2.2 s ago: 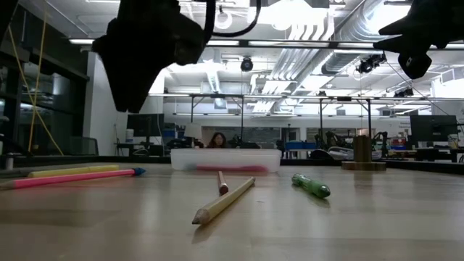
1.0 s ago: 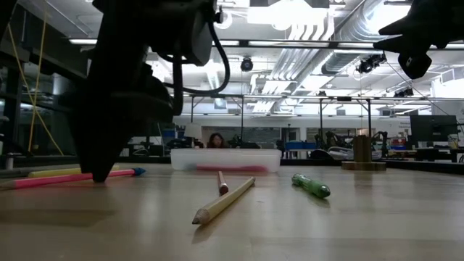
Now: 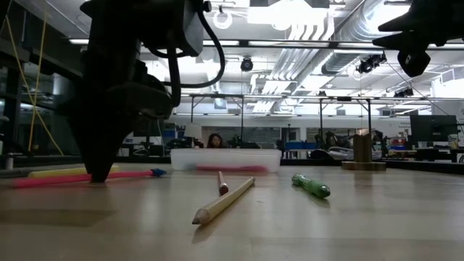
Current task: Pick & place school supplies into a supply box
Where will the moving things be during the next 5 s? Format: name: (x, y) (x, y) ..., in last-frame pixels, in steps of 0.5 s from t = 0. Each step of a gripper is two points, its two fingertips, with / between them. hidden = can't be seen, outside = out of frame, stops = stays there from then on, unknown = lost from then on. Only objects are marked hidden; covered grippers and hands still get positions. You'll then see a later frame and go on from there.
pink pencil with blue eraser: (83, 178) (84, 178) (104, 175) (128, 158) (182, 126) (219, 92) (234, 60) (233, 34) stops
robot's left gripper: (93, 197)/(98, 200) (101, 192)/(103, 193) (117, 179)/(118, 179) (136, 161)/(137, 161) (190, 129)/(191, 128) (224, 93)/(225, 92) (235, 64)/(236, 62) (236, 32)/(237, 30) stops
robot's right gripper: (376, 32)/(373, 42) (376, 30)/(373, 40) (384, 7)/(378, 18) (383, 5)/(377, 17) (356, 13)/(351, 25) (334, 21)/(330, 33) (308, 24)/(305, 36) (283, 20)/(280, 31) (254, 18)/(252, 30) (249, 16)/(247, 32) (245, 14)/(244, 29)

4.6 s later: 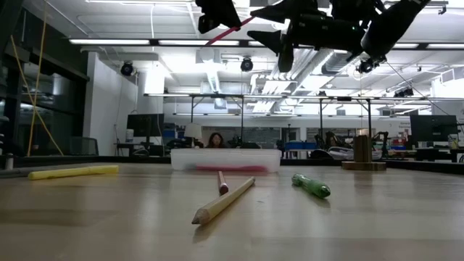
pink pencil with blue eraser: (233, 29) (232, 31) (232, 34) (231, 36) (231, 37) (231, 38) (227, 46) (227, 49) (227, 56) (215, 84) (216, 100)
robot's left gripper: (238, 29)/(239, 26) (238, 29)/(239, 27) (238, 29)/(238, 27) (233, 38)/(234, 36) (223, 37)/(224, 36) (199, 52)/(200, 51) (162, 66)/(163, 66) (136, 88)/(137, 88) (120, 113)/(121, 113) (126, 116)/(127, 115) (126, 116)/(128, 115)
robot's right gripper: (248, 14)/(246, 30) (245, 15)/(244, 28) (245, 20)/(245, 21) (244, 24)/(244, 24) (244, 28)/(244, 28) (244, 32)/(244, 32) (242, 38)/(242, 38) (237, 33)/(237, 33) (238, 30)/(238, 30) (217, 69)/(217, 69) (220, 90)/(220, 90)

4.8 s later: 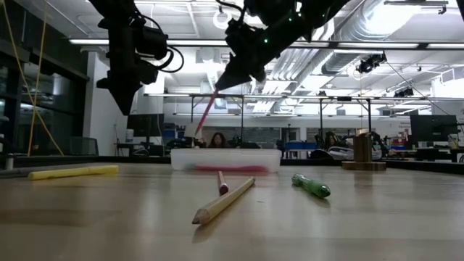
pink pencil with blue eraser: (211, 102) (224, 97) (234, 92) (243, 92) (250, 95) (235, 89) (214, 96) (207, 103) (204, 94) (200, 88) (196, 81)
robot's left gripper: (126, 116)/(127, 115) (129, 115)/(131, 115) (131, 115)/(132, 115) (153, 109)/(155, 108) (171, 102)/(173, 100) (175, 99)/(176, 98) (168, 102)/(169, 101) (165, 105)/(166, 104) (172, 100)/(173, 98) (185, 86)/(186, 84) (188, 80)/(188, 77)
robot's right gripper: (215, 87)/(215, 87) (230, 96)/(230, 96) (237, 73)/(237, 73) (243, 77)/(243, 77) (253, 83)/(253, 83) (236, 70)/(236, 70) (212, 84)/(212, 84) (210, 88)/(210, 88) (208, 79)/(208, 79) (207, 72)/(207, 72) (204, 68)/(204, 68)

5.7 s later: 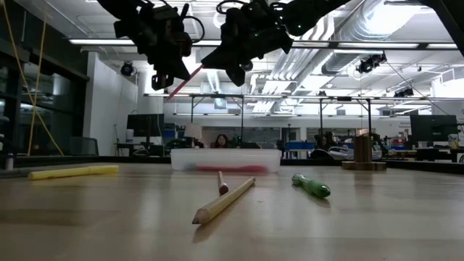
pink pencil with blue eraser: (193, 75) (196, 79) (196, 80) (197, 80) (199, 83) (196, 78) (198, 82) (199, 85) (194, 79) stops
robot's left gripper: (188, 81)/(189, 78) (191, 88)/(192, 86) (191, 90)/(191, 88) (193, 86)/(193, 84) (195, 88)/(195, 86) (185, 95)/(186, 93) (188, 84)/(189, 80) (191, 88)/(192, 70) (195, 85)/(196, 68) (195, 83)/(196, 75) (197, 80)/(197, 78)
robot's right gripper: (201, 62)/(201, 62) (199, 59)/(199, 59) (201, 62)/(201, 62) (201, 62)/(201, 62) (201, 63)/(201, 63) (202, 63)/(202, 63) (205, 70)/(205, 70) (204, 70)/(204, 70) (201, 64)/(201, 64) (199, 61)/(199, 61) (199, 61)/(199, 61)

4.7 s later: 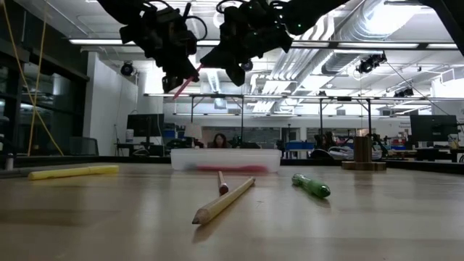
pink pencil with blue eraser: (194, 75) (194, 77) (179, 86) (170, 91) (185, 79) (193, 69) (196, 62) (198, 60) (199, 59) (212, 69) (226, 81)
robot's left gripper: (198, 78)/(198, 77) (196, 82)/(196, 81) (184, 92)/(184, 91) (172, 97)/(172, 96) (186, 87)/(186, 85) (199, 71)/(199, 69) (205, 62)/(206, 60) (205, 62)/(205, 60) (208, 68)/(211, 58) (211, 67)/(214, 48) (173, 97)/(181, 86)
robot's right gripper: (199, 61)/(199, 61) (199, 61)/(199, 62) (210, 62)/(210, 71) (223, 58)/(222, 62) (221, 62)/(217, 57) (217, 62)/(212, 55) (213, 65)/(208, 57) (212, 67)/(211, 66) (213, 67)/(213, 67) (223, 76)/(223, 76) (243, 95)/(243, 95)

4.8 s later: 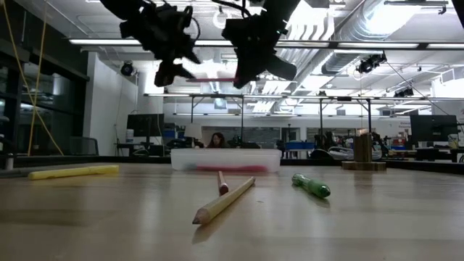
pink pencil with blue eraser: (225, 80) (227, 83) (227, 95) (228, 117) (228, 135) (229, 142) (230, 151) (230, 162) (230, 166) stops
robot's left gripper: (195, 79)/(200, 64) (151, 110)/(160, 105) (168, 104)/(174, 101) (159, 122)/(165, 119) (161, 122)/(166, 118) (161, 123)/(167, 119) (163, 122)/(168, 118) (163, 123)/(168, 118) (163, 123)/(168, 118) (163, 121)/(168, 116) (140, 106)/(146, 98)
robot's right gripper: (237, 88)/(237, 88) (241, 97)/(241, 97) (240, 106)/(240, 106) (242, 131)/(242, 131) (242, 150)/(242, 150) (242, 155)/(242, 155) (243, 161)/(243, 161) (243, 164)/(243, 163) (243, 161)/(243, 160) (242, 130)/(243, 130) (257, 80)/(257, 85)

